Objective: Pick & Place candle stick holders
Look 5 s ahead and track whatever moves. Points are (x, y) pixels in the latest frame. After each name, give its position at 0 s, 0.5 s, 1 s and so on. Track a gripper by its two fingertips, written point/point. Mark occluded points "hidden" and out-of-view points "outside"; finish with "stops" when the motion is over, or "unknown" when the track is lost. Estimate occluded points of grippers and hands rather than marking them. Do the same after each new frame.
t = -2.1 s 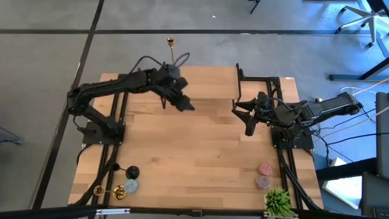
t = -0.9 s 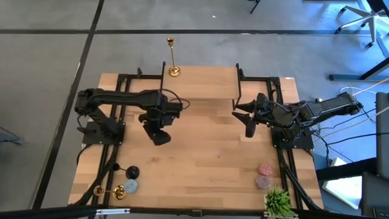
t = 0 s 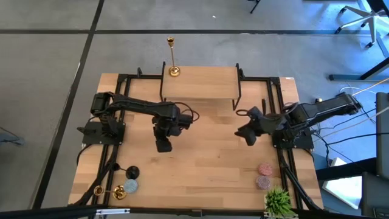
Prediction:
robot's left gripper: (158, 141)/(159, 148) (176, 142)/(177, 149) (182, 144)/(182, 151) stops
robot's right gripper: (235, 134)/(238, 130) (248, 151)/(254, 150) (267, 164)/(279, 162) (260, 170)/(274, 169) (262, 170)/(276, 170) (259, 168)/(272, 168) (258, 168)/(271, 167) (259, 169)/(272, 168) (259, 167)/(272, 165) (259, 164)/(272, 162) (257, 164)/(270, 160)

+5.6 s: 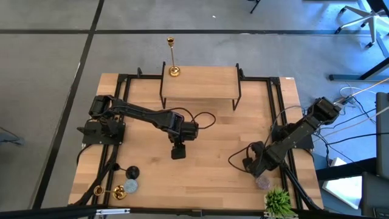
pink patterned candle tin: hidden hidden hidden hidden (229, 109) (221, 88) (211, 81) (210, 85) stops
robot's left gripper: (182, 143)/(182, 150) (182, 143)/(182, 150) (182, 142)/(182, 149) (179, 130)/(181, 137) (176, 122)/(180, 128) stops
robot's right gripper: (253, 165)/(265, 161) (252, 162)/(263, 159) (249, 166)/(259, 163) (234, 161)/(244, 157) (222, 127)/(232, 123) (213, 94)/(222, 89) (208, 94)/(215, 87) (208, 96)/(215, 87) (208, 97)/(216, 86) (206, 102)/(213, 91) (204, 97)/(211, 86)

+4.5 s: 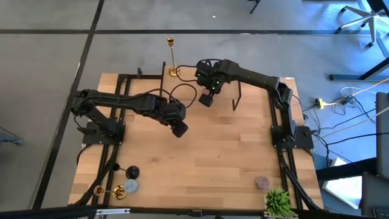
robot's right gripper: (206, 102)/(213, 91) (204, 97)/(211, 86) (203, 91)/(210, 78) (198, 82)/(206, 70) (209, 97)/(215, 84) (229, 139)/(233, 124) (242, 168)/(247, 152) (255, 176)/(270, 167) (245, 188)/(259, 180) (256, 189)/(272, 184) (256, 187)/(272, 183)

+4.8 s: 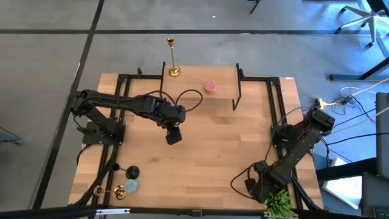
robot's right gripper: (257, 187)/(273, 183) (255, 186)/(270, 182) (252, 190)/(267, 185) (251, 191)/(265, 185) (250, 191)/(263, 187) (249, 190)/(263, 184) (246, 187)/(260, 182) (247, 188)/(259, 183) (247, 190)/(260, 185) (248, 190)/(259, 185) (237, 177)/(247, 172)

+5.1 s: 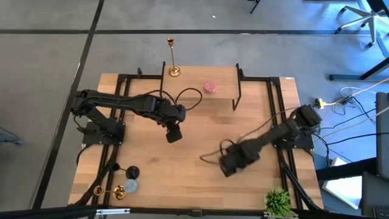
purple patterned candle tin: (239, 166) hidden (236, 77) (231, 86) (229, 85) (228, 87) (229, 87) (228, 87) (228, 87) stops
robot's right gripper: (233, 171)/(243, 165) (221, 112)/(231, 106) (228, 80)/(239, 79) (224, 90)/(235, 87) (222, 89)/(233, 86) (221, 91)/(232, 88) (222, 92)/(233, 88) (221, 93)/(232, 89) (220, 92)/(232, 88) (219, 92)/(232, 88) (216, 84)/(229, 80)

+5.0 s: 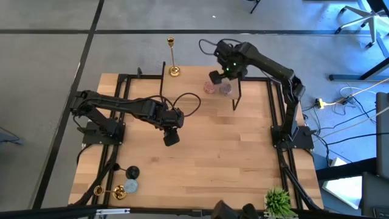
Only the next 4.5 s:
robot's left gripper: (172, 124)/(175, 131) (172, 124)/(175, 131) (170, 124)/(172, 132) (169, 124)/(172, 131) (169, 125)/(172, 132) (158, 135)/(164, 140) (136, 147)/(142, 152) (125, 162)/(130, 168) (116, 169)/(122, 176) (122, 176)/(123, 177)
robot's right gripper: (216, 84)/(229, 80) (203, 66)/(215, 63) (204, 116)/(210, 108) (224, 164)/(223, 147) (222, 190)/(218, 170) (243, 198)/(238, 175) (228, 176)/(233, 156) (220, 176)/(226, 158) (215, 174)/(222, 155) (214, 174)/(221, 155)

